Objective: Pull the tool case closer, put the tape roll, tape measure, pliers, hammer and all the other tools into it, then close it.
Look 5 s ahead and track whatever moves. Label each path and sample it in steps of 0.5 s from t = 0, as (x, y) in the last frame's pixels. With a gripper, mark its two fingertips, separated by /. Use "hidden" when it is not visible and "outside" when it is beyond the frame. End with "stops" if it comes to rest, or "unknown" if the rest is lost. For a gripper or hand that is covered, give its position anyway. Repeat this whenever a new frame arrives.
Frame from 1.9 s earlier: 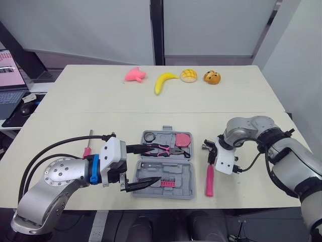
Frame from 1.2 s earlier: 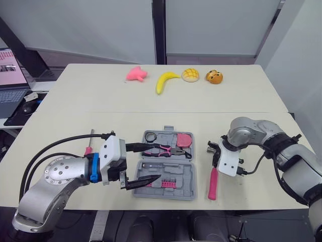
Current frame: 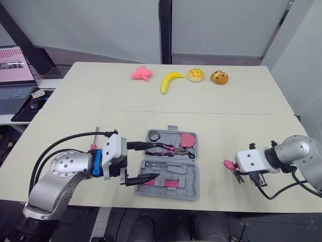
pink-handled hammer: (235, 170) (246, 167) (233, 161) (221, 155) (221, 155) (221, 154) (221, 157) (221, 159) stops
left gripper: (156, 146)/(160, 174) (161, 147)/(164, 177) (162, 147)/(165, 177) (163, 147)/(165, 178) (163, 147)/(165, 177) (162, 146)/(166, 176) (162, 148)/(165, 178) (162, 150)/(164, 180) (162, 151)/(163, 181) (160, 148)/(162, 178) (159, 145)/(161, 175)
right gripper: (234, 170)/(236, 174) (247, 168)/(248, 173) (237, 161)/(236, 167) (228, 154)/(224, 161) (227, 154)/(221, 165) (226, 156)/(224, 159) (227, 160)/(221, 163) (227, 164)/(219, 167) (227, 167)/(217, 169) (227, 166)/(219, 169) (227, 166)/(222, 168)

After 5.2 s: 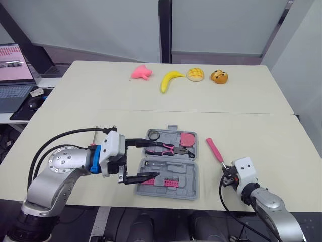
pink-handled hammer: (221, 160) (201, 161) (182, 161) (175, 168) (167, 174) stops
left gripper: (158, 143)/(160, 173) (138, 153)/(141, 182) (118, 162)/(121, 190) (116, 162)/(119, 190) (114, 162)/(118, 190) (117, 161)/(121, 189) (120, 159)/(124, 188) (121, 160)/(125, 188) (104, 153)/(116, 175) (52, 168)/(74, 173) (41, 172)/(65, 173)
right gripper: (226, 166)/(222, 168) (210, 164)/(208, 166) (194, 161)/(194, 164) (185, 167)/(185, 170) (176, 172)/(176, 175) (175, 173)/(175, 176) (167, 168)/(167, 171) (167, 171)/(167, 173) (177, 153)/(177, 156) (224, 156)/(221, 161) (231, 150)/(224, 163)

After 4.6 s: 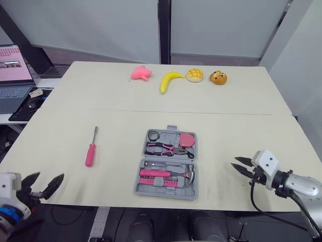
pink-handled screwdriver: (92, 147) (92, 147) (92, 147) (93, 147) (94, 147) (93, 147) (93, 147) (93, 147) (93, 147) (94, 146) (133, 171)
left gripper: (40, 172)/(64, 174) (41, 172)/(65, 172) (44, 170)/(68, 171) (51, 166)/(73, 169) (56, 162)/(78, 168) (58, 161)/(80, 165) (70, 151)/(90, 152) (80, 145)/(100, 142) (87, 146)/(104, 144) (90, 144)/(100, 145) (131, 167)/(134, 175)
right gripper: (234, 158)/(231, 163) (230, 149)/(222, 162) (228, 144)/(217, 162) (228, 145)/(218, 164) (225, 143)/(216, 163) (207, 132)/(201, 155) (197, 132)/(192, 156) (188, 132)/(185, 157) (190, 133)/(186, 158) (192, 135)/(188, 160) (206, 153)/(206, 180)

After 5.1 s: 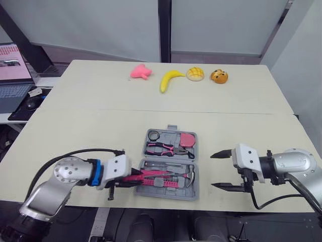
pink-handled screwdriver: (142, 177) (168, 190) (167, 190) (167, 190) (166, 190) (166, 190) (165, 190) (165, 189) (165, 189) (164, 192) (164, 197)
left gripper: (141, 172)/(142, 183) (165, 186)/(166, 194) (164, 185)/(165, 193) (164, 185)/(165, 193) (161, 182)/(162, 196) (157, 184)/(157, 190) (154, 182)/(154, 185) (147, 169)/(148, 171) (141, 159)/(142, 161) (140, 157)/(141, 159) (142, 162)/(142, 164)
right gripper: (210, 157)/(211, 185) (216, 169)/(218, 198) (216, 170)/(219, 198) (217, 170)/(219, 199) (216, 169)/(219, 198) (214, 167)/(217, 196) (212, 164)/(214, 193) (208, 159)/(208, 181) (201, 161)/(201, 168) (197, 163)/(197, 165) (195, 166)/(195, 167)

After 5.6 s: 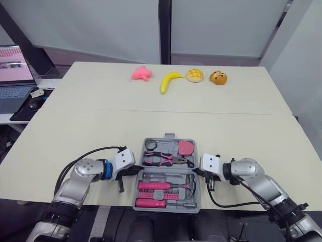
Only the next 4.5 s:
left gripper: (144, 167)/(144, 169) (144, 167)/(144, 168) (145, 163)/(145, 165) (143, 163)/(143, 164) (143, 170)/(144, 171) (153, 182)/(153, 184) (161, 187)/(162, 190) (163, 189)/(164, 191) stops
right gripper: (192, 169)/(192, 171) (192, 169)/(192, 170) (192, 166)/(192, 167) (195, 164)/(195, 166) (204, 165)/(203, 167) (208, 163)/(207, 165) (202, 150)/(199, 154) (192, 144)/(190, 146) (184, 142)/(182, 144) (184, 136)/(173, 147)

